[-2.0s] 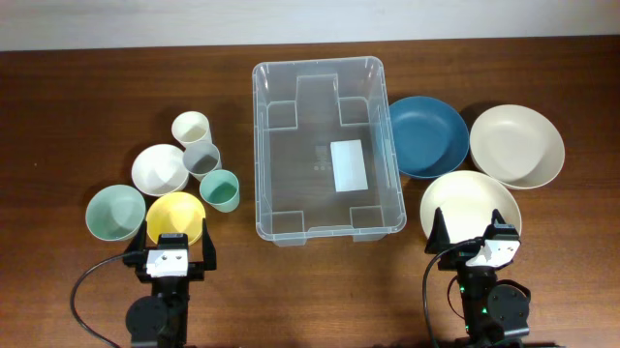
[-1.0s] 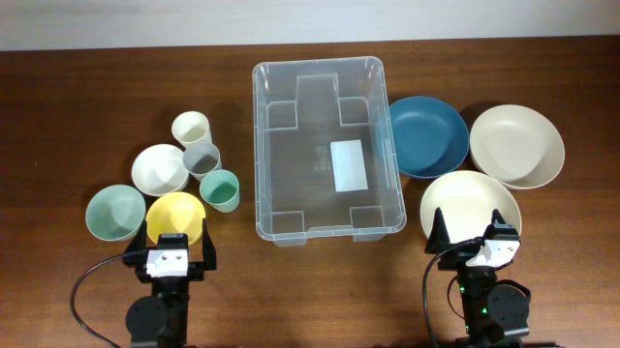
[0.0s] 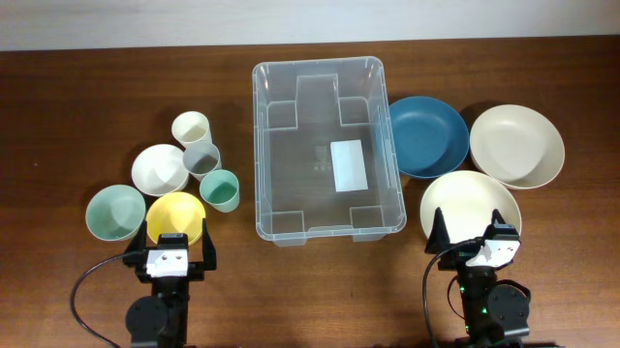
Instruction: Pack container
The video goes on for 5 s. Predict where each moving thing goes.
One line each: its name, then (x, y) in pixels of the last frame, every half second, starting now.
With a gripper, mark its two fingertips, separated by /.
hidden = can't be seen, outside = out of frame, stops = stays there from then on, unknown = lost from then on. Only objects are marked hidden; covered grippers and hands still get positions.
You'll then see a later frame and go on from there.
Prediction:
robot's right gripper: (439, 209)/(490, 212) (439, 209)/(490, 212) (439, 209)/(490, 212) (439, 209)/(490, 212) (439, 209)/(490, 212) (439, 209)/(490, 212) (442, 208)/(493, 212) (450, 203)/(504, 208) (467, 136)/(529, 144) (532, 134)/(593, 156) (584, 157)/outside

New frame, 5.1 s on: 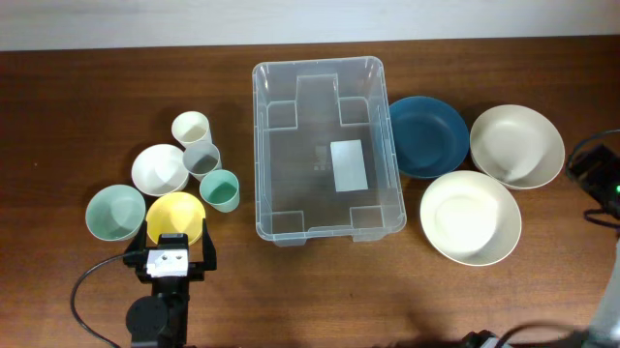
large beige bowl: (516, 146) (516, 146) (516, 146) (519, 138) (525, 119) (531, 100) (464, 99) (348, 108) (318, 136) (314, 144) (313, 144)
large cream bowl: (471, 217) (471, 217) (471, 217) (469, 220) (465, 227) (462, 234) stops
robot's right gripper: (576, 157)/(612, 191) (539, 161)/(564, 182) (543, 159)/(564, 176) (540, 171)/(552, 181) (555, 179)/(555, 179) (596, 140)/(596, 140) (461, 71)/(461, 71) (368, 91)/(368, 91) (354, 90)/(370, 86) (373, 90)/(394, 86) (552, 106)/(585, 120)

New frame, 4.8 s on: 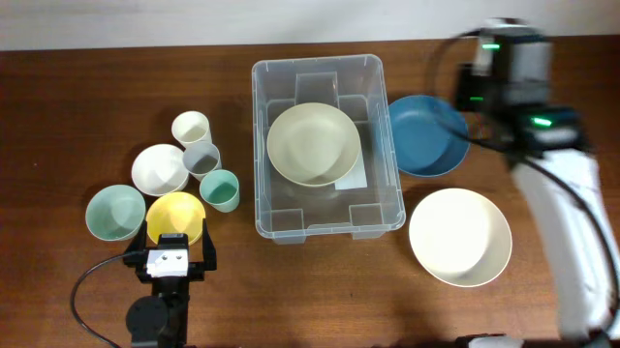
large blue bowl: (427, 136) (427, 136) (427, 136) (427, 136) (427, 136) (427, 136) (427, 136) (427, 137) (427, 138) (426, 139) (446, 126)
robot's right gripper: (481, 77)/(512, 80) (565, 141)/(596, 161) (527, 147)/(554, 164) (523, 144)/(550, 160) (522, 145)/(549, 160) (516, 141)/(542, 154) (507, 137)/(534, 147) (501, 135)/(529, 143) (454, 130)/(480, 130) (447, 141)/(462, 140) (467, 139)/(467, 139)

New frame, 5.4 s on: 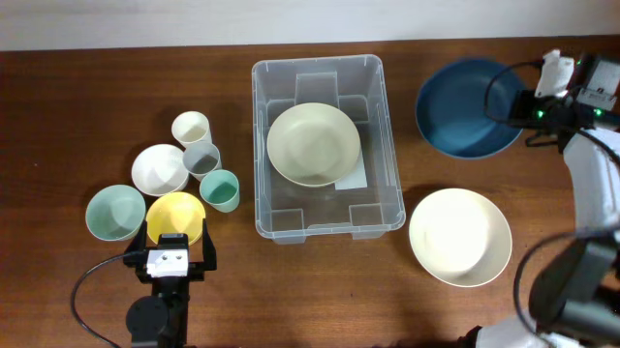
large blue bowl: (472, 107) (386, 112) (327, 134) (315, 142) stops
robot's right gripper: (515, 99)/(515, 99) (415, 82)/(415, 82) (350, 110)/(350, 110) (337, 116)/(356, 105) (404, 101)/(437, 93) (537, 146)/(578, 157) (518, 162)/(555, 172) (486, 187)/(521, 198) (480, 192)/(512, 204) (475, 201)/(507, 213) (475, 200)/(507, 212)

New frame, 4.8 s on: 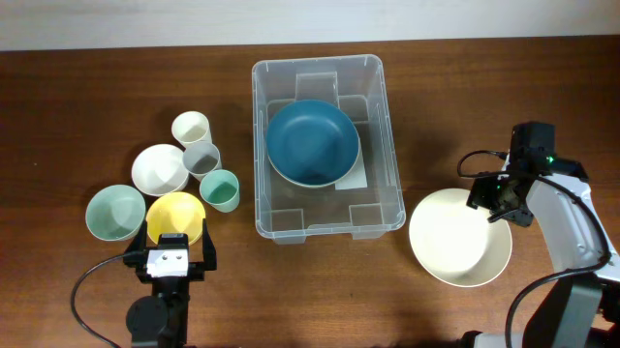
large cream bowl: (460, 237) (460, 237) (460, 237) (460, 237) (460, 237) (460, 237) (460, 238) (460, 240) (461, 230) (462, 208) (463, 194)
robot's right gripper: (475, 201)/(507, 213) (475, 199)/(507, 212) (475, 191)/(507, 204) (473, 171)/(504, 182) (466, 171)/(497, 180) (456, 181)/(486, 185) (481, 180)/(482, 180) (453, 208)/(453, 208) (449, 207)/(449, 207) (467, 157)/(467, 157) (474, 158)/(489, 162)

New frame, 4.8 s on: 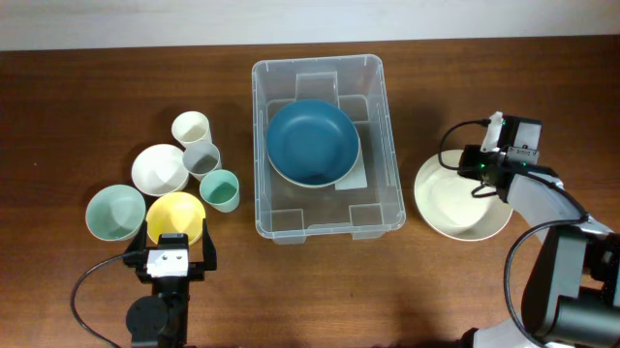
large cream bowl: (463, 194) (463, 194) (463, 194) (463, 194) (463, 194) (463, 194) (465, 188) (470, 173) (501, 111) (370, 117) (320, 137)
robot's right gripper: (465, 158)/(474, 160) (534, 174)/(550, 184) (505, 198)/(535, 218) (496, 199)/(524, 218) (499, 198)/(519, 211) (495, 198)/(515, 210) (493, 195)/(510, 205) (499, 193)/(499, 193) (548, 118)/(548, 118) (412, 101)/(413, 101) (358, 115)/(358, 115)

